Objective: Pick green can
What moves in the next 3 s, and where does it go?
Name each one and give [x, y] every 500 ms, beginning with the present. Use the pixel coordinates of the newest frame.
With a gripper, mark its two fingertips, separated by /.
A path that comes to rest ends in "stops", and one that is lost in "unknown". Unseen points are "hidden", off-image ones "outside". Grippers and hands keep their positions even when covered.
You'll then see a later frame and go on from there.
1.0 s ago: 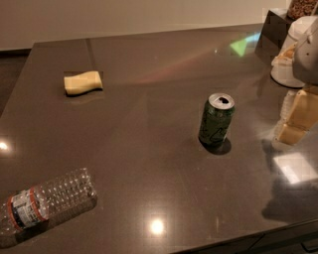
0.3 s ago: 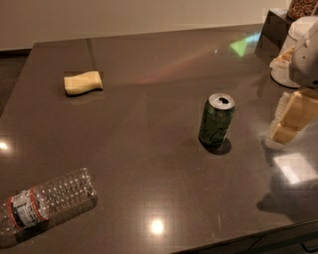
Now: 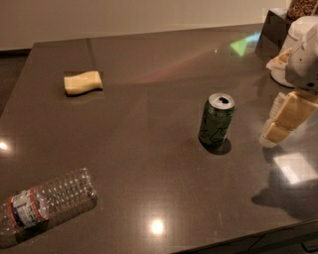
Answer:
green soda can: [216, 120] [216, 120] [216, 120] [216, 120] [216, 118] [210, 108] [205, 99]
robot gripper: [262, 143]/[267, 67] [244, 141]/[253, 70] [231, 140]/[242, 75] [222, 137]/[232, 82] [213, 124]/[219, 97] [209, 115]/[215, 86] [204, 106]/[210, 76]

